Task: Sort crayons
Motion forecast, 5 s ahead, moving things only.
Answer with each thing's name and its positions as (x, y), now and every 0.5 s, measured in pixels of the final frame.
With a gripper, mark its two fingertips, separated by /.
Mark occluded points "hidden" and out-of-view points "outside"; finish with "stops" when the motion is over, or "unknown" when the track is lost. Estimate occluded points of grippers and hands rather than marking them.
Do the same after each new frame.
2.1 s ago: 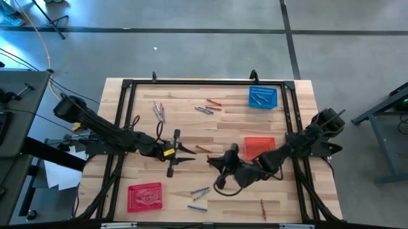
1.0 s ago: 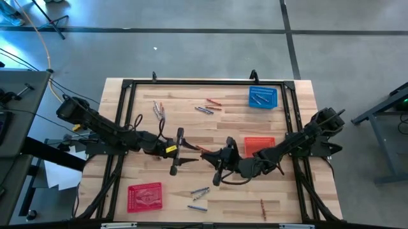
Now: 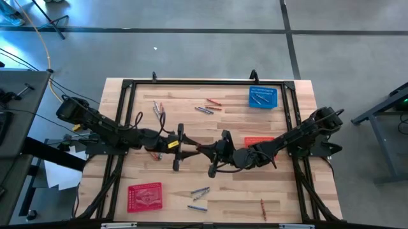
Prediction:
red crayon: (198, 148) (198, 148) (198, 148) (198, 149) (198, 149) (195, 148) (183, 146) (166, 159) (158, 173) hidden hidden
robot's left gripper: (201, 145)/(201, 152) (201, 149)/(201, 150) (201, 150)/(201, 150) (201, 150)/(201, 150) (201, 150)/(201, 150) (201, 150)/(201, 150) (188, 142)/(188, 142) (166, 163)/(166, 163) (156, 184)/(156, 184) (139, 198)/(139, 198) (138, 199)/(139, 201)
robot's right gripper: (198, 147)/(198, 147) (198, 147)/(198, 147) (198, 147)/(198, 147) (197, 148)/(198, 146) (197, 152)/(200, 145) (207, 156)/(211, 148) (222, 152)/(226, 144) (225, 143)/(230, 137) (224, 138)/(230, 131) stops

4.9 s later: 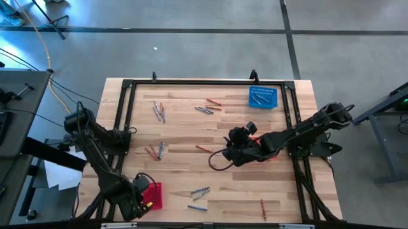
robot's left gripper: (137, 199)/(138, 201) (142, 195)/(143, 198) (176, 172)/(177, 175) (189, 148)/(188, 151) (199, 143)/(199, 146) (198, 148)/(198, 151) (197, 149)/(197, 151) (197, 149)/(197, 151) (197, 149)/(197, 151) (200, 149)/(200, 151) (211, 148)/(211, 151)
robot's right gripper: (224, 137)/(230, 131) (224, 137)/(230, 131) (224, 143)/(229, 136) (231, 159)/(235, 153) (250, 180)/(256, 176) (262, 207)/(269, 204) (260, 213)/(267, 210) (265, 209)/(265, 209) (260, 200)/(260, 200) (245, 180)/(245, 180) (236, 162)/(236, 162)

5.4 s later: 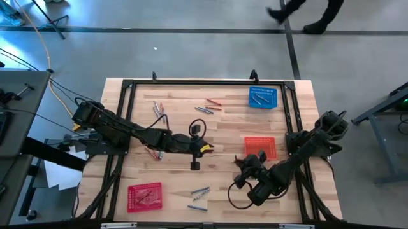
red crayon: (237, 160) (236, 158) (237, 158) (237, 154) (234, 152) (228, 152) (225, 155) stops
robot's left gripper: (215, 147)/(215, 150) (218, 149)/(218, 152) (215, 163)/(214, 166) (214, 165)/(212, 172) (219, 152)/(218, 160) (222, 151)/(221, 159) (224, 151)/(223, 159) (225, 151)/(224, 160) (225, 151)/(224, 159) (225, 152)/(225, 157) (225, 152)/(225, 152)
robot's right gripper: (236, 160)/(236, 160) (236, 158)/(236, 158) (236, 158)/(236, 158) (237, 153)/(237, 153) (235, 152)/(235, 152) (226, 151)/(226, 151) (224, 154)/(224, 154) (224, 154)/(224, 154) (223, 152)/(223, 152) stops

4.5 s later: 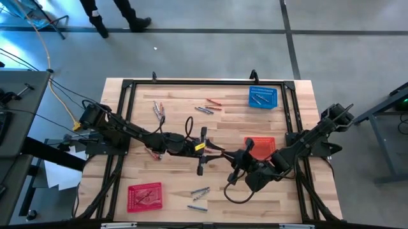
red crayon: (222, 154) (224, 153) (224, 153) (216, 149) (207, 144) hidden hidden hidden hidden (154, 197) (154, 197)
robot's left gripper: (225, 152)/(225, 157) (225, 152)/(225, 152) (225, 152)/(225, 152) (225, 150)/(225, 150) (186, 157)/(186, 157) (159, 183)/(159, 183) (152, 189)/(152, 191) (149, 197)/(150, 200) (169, 186)/(169, 189) (185, 157)/(186, 160) (190, 149)/(190, 152)
robot's right gripper: (222, 152)/(222, 152) (222, 151)/(222, 151) (221, 152)/(223, 150) (220, 158)/(224, 151) (228, 163)/(232, 156) (229, 162)/(233, 155) (230, 161)/(233, 154) (229, 159)/(232, 153) (229, 158)/(232, 151) (220, 152)/(224, 146) (228, 154)/(233, 148)

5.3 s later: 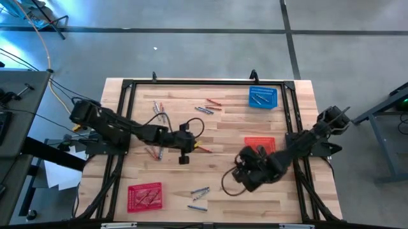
red crayon: (204, 149) (204, 149) (204, 148) (204, 145) (200, 141) (193, 142) hidden (149, 196) hidden hidden hidden
robot's left gripper: (198, 145)/(198, 148) (209, 147)/(208, 152) (205, 143)/(204, 149) (202, 143)/(202, 146) (201, 143)/(201, 143) (177, 162)/(177, 162) (145, 182)/(145, 183) (141, 197)/(141, 197) (142, 196)/(143, 197) (146, 200)/(148, 204) (148, 200)/(149, 204)
robot's right gripper: (235, 162)/(240, 157) (236, 165)/(241, 160) (236, 166)/(241, 161) (235, 166)/(240, 161) (235, 166)/(240, 161) (236, 165)/(241, 160) (236, 164)/(240, 158) (235, 156)/(239, 150) (234, 153)/(239, 146) stops

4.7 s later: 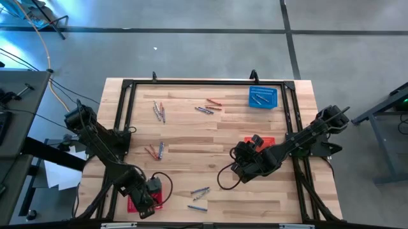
red crayon: (154, 152) (154, 152) hidden hidden hidden hidden (159, 153) (161, 150) (167, 143) (172, 134) (179, 128)
blue crayon: (160, 151) (160, 151) (160, 151) (160, 151) (160, 151) hidden hidden (166, 151) (171, 151) (178, 150) (183, 150)
blue crayon: (162, 151) (162, 151) (162, 151) (162, 151) (162, 151) hidden hidden (168, 152) (173, 152) (180, 151) (185, 151)
robot's left gripper: (150, 201)/(151, 205) (150, 201)/(150, 205) (153, 154)/(155, 158) (144, 147)/(144, 150) (149, 150)/(148, 154) (152, 150)/(151, 154) (149, 149)/(149, 153) (149, 149)/(150, 152) (149, 152)/(149, 153) (159, 171)/(159, 171) (142, 199)/(142, 199)
robot's right gripper: (234, 153)/(239, 147) (234, 153)/(239, 147) (234, 153)/(239, 147) (234, 153)/(239, 147) (233, 153)/(238, 147) (233, 153)/(238, 147) (233, 153)/(238, 148) (233, 155)/(238, 149) (233, 154)/(238, 148) (225, 152)/(229, 147) (209, 157)/(212, 151)

